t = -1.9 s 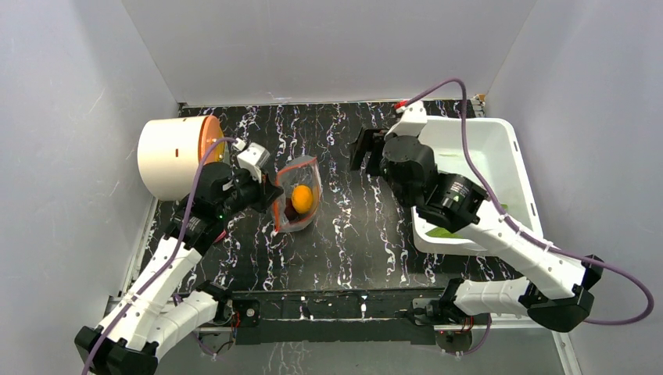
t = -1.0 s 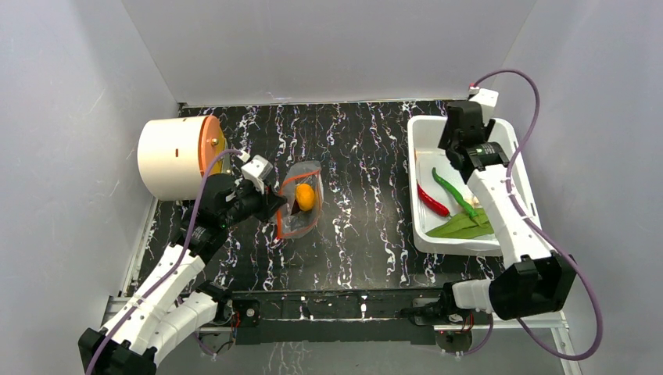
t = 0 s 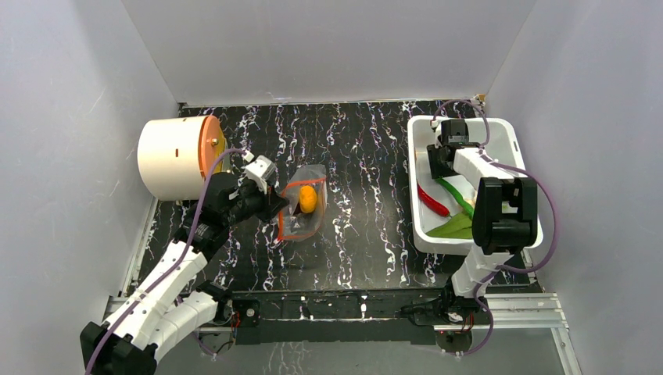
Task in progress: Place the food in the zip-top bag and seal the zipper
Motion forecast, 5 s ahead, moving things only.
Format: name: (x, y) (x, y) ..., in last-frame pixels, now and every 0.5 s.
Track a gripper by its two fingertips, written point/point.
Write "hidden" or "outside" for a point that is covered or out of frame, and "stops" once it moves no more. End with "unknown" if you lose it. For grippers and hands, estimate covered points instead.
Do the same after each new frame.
green chili pepper: (455, 194) (455, 194) (454, 192) (453, 191) (452, 189) (451, 183) (441, 162) (393, 158) (347, 157) (315, 167) (303, 180)
round orange fruit: (308, 199) (307, 198) (306, 197) (305, 196) (304, 196) (304, 196) (301, 199) (309, 200) (315, 202) (318, 206) (317, 210)
dark purple fruit: (297, 209) (296, 209) (295, 209) (294, 208) (293, 207) (293, 207) (296, 213) (302, 215) (308, 217) (311, 220) (310, 222)
robot's left gripper: (289, 201)/(289, 201) (287, 200)/(287, 200) (287, 199)/(287, 199) (285, 198)/(285, 198) (285, 198)/(285, 198) (285, 199)/(285, 199) (291, 189)/(291, 189) (297, 182)/(297, 182) (304, 186)/(304, 186) (307, 192)/(307, 192) (306, 198)/(306, 198)
robot's right gripper: (438, 175)/(447, 173) (434, 178)/(442, 176) (434, 176)/(440, 175) (436, 174)/(438, 174) (438, 163)/(440, 163) (434, 137)/(436, 137) (419, 114)/(422, 113) (367, 120)/(368, 118) (327, 142)/(327, 139) (293, 165)/(293, 162) (290, 189)/(289, 186)

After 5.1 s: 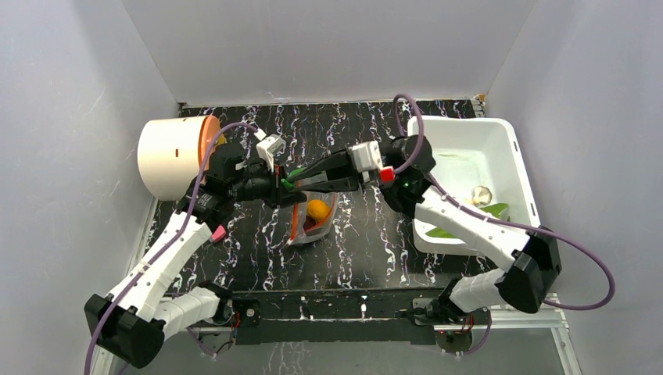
clear zip-top bag with orange zipper: (313, 209) (313, 210) (314, 211) (315, 211) (316, 209) (304, 211) (305, 206) (305, 195) (301, 190) (304, 187) (305, 182)
green chili pepper: (301, 183) (309, 206) (309, 211) hidden hidden (302, 223) (306, 213) (304, 203) (299, 195) (302, 193) (303, 190)
round orange fruit: (317, 210) (325, 207) hidden hidden hidden hidden (312, 204) (307, 202) (301, 195) (304, 194) (305, 190)
dark purple fruit: (310, 223) (312, 226) (313, 225) hidden hidden (286, 234) (300, 227) (293, 219) (280, 215) (285, 215) (287, 210)
robot's left gripper: (306, 198)/(306, 198) (306, 204)/(306, 204) (306, 204)/(306, 204) (309, 206)/(309, 206) (310, 205)/(310, 205) (309, 199)/(309, 199) (301, 201)/(301, 201) (295, 190)/(295, 190) (292, 181)/(292, 181) (294, 179)/(294, 179) (296, 173)/(296, 173)
robot's right gripper: (290, 188)/(289, 185) (300, 211)/(299, 209) (305, 216)/(304, 214) (312, 215)/(311, 213) (312, 220)/(311, 218) (315, 221)/(310, 211) (306, 215)/(307, 192) (318, 173)/(338, 163) (386, 141)/(404, 146) (442, 152)/(455, 166) (431, 165)/(444, 175)

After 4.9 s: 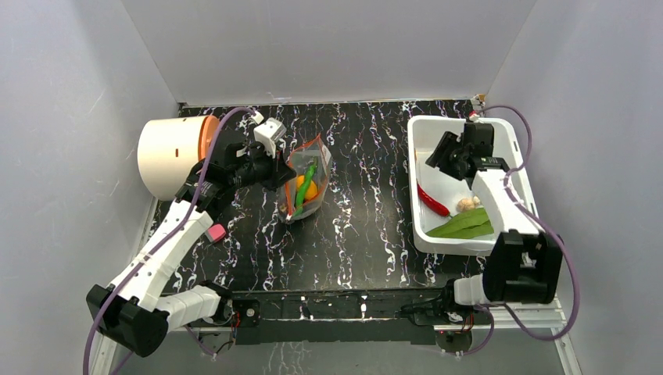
lumpy orange food piece: (415, 157) (415, 157) (417, 156) (420, 161) (421, 162) (421, 161) (424, 160) (428, 160) (437, 151) (409, 136) (366, 151)
robot's right gripper: (429, 162)/(441, 167) (415, 156)/(425, 158) (413, 163)/(422, 164) (415, 158)/(427, 160) (415, 153)/(429, 155) (416, 154)/(425, 155) (424, 153)/(424, 153) (439, 152)/(440, 152) (445, 143)/(445, 143) (405, 130)/(405, 130) (359, 154)/(359, 154)

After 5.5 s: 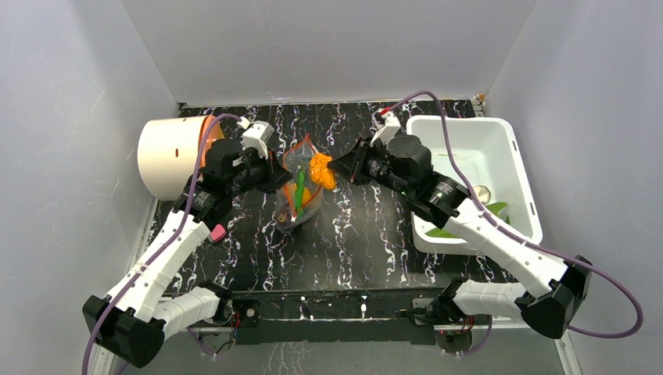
clear zip-top bag with orange zipper: (299, 186) (303, 187) (302, 192) (301, 192) (300, 192) (296, 187) (294, 183) (287, 179) (280, 185) (286, 181) (286, 180)
green chili pepper: (300, 190) (302, 197) (301, 199) (301, 198) (301, 197) (294, 191) (292, 187) (286, 184) (277, 187) (287, 184) (284, 184)
lumpy orange food piece: (322, 171) (309, 180) (310, 179) (309, 189) (309, 200) (302, 196) (300, 191) (294, 190) (285, 196) (294, 191) (291, 191)
round orange fruit: (299, 195) (302, 196) (300, 200) (300, 199) (301, 197) (294, 191) (291, 187) (284, 185) (274, 190) (285, 185) (282, 184)
dark purple fruit: (283, 216) (287, 219) (281, 221) (281, 220) (281, 219) (274, 214) (273, 211) (269, 210) (257, 212) (270, 211) (267, 211)
robot's left gripper: (292, 175)/(292, 175) (296, 178)/(296, 178) (298, 180)/(298, 180) (298, 180)/(298, 180) (296, 181)/(296, 181) (291, 180)/(291, 180) (285, 173)/(285, 173) (282, 171)/(282, 171) (269, 166)/(269, 166) (275, 170)/(275, 170) (276, 168)/(276, 168)
robot's right gripper: (332, 163)/(332, 163) (318, 173)/(318, 173) (319, 173)/(320, 173) (318, 172)/(321, 173) (313, 173)/(320, 173) (324, 169)/(334, 168) (365, 157)/(382, 157) (413, 151)/(430, 156) (444, 162)/(458, 171) (465, 177)/(474, 189) (479, 189)/(486, 201)

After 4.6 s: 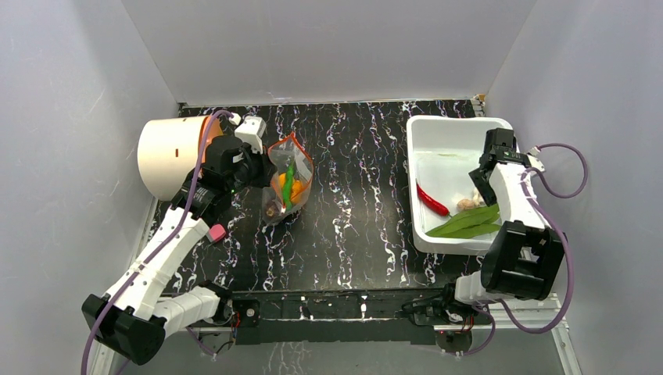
clear zip-top bag with orange zipper: (287, 180) (286, 180) (288, 179) (290, 176) (292, 175) (303, 169) (308, 179) (302, 186) (301, 188) (300, 191) (296, 195)
green chili pepper: (288, 183) (284, 184) (287, 182) (290, 181) (290, 179) (301, 171) (309, 185) (302, 194) (300, 197) (298, 200) (296, 203)
lumpy orange food piece: (295, 191) (290, 192) (294, 190) (297, 187) (297, 186) (307, 181) (315, 191) (308, 200) (307, 203) (306, 206) (305, 208)
beige garlic bulb: (466, 205) (466, 205) (464, 205) (462, 200) (461, 195) (466, 180) (452, 159) (388, 161) (341, 177) (303, 190) (299, 194)
round orange fruit: (286, 184) (281, 184) (284, 182) (289, 179) (286, 179) (298, 173) (309, 181) (302, 191) (300, 193) (299, 195) (296, 198)
dark purple fruit: (271, 210) (266, 211) (269, 210) (271, 206) (273, 207) (282, 200) (289, 207) (282, 215) (282, 217) (281, 219) (279, 224)
robot's left gripper: (276, 168)/(276, 168) (277, 168)/(277, 168) (279, 166)/(279, 166) (280, 165)/(280, 165) (280, 159)/(280, 159) (297, 153)/(297, 153) (297, 168)/(297, 168) (294, 175)/(294, 175) (291, 180)/(291, 180) stops
robot's right gripper: (480, 188)/(487, 200) (471, 195)/(478, 207) (469, 199)/(474, 209) (467, 196)/(470, 202) (469, 187)/(473, 193) (475, 166)/(480, 171) (448, 150)/(454, 155) (379, 159)/(385, 161) (324, 175)/(330, 176) (306, 185)/(312, 186) (303, 187)/(310, 188)

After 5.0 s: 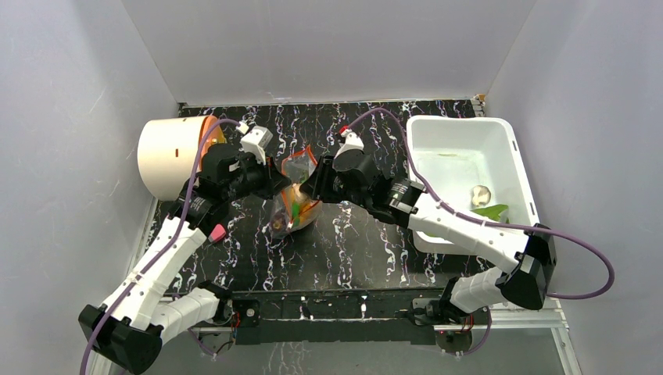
beige garlic bulb: (298, 193) (306, 211) (306, 213) (304, 212) (303, 219) (300, 218) (298, 213) (299, 214) (300, 214) stops
white mushroom: (481, 196) (481, 196) (481, 196) (481, 196) hidden (481, 196) (481, 196) (480, 194) (478, 193) (476, 190) (468, 174)
robot's right gripper: (303, 188)/(310, 189) (299, 185)/(311, 186) (299, 180)/(314, 180) (343, 145)/(363, 146) (428, 136)/(443, 141) (466, 165)/(482, 170) (471, 180)/(486, 185) (470, 185)/(484, 190) (475, 189)/(479, 190) (472, 185)/(473, 186) (459, 148)/(460, 148)

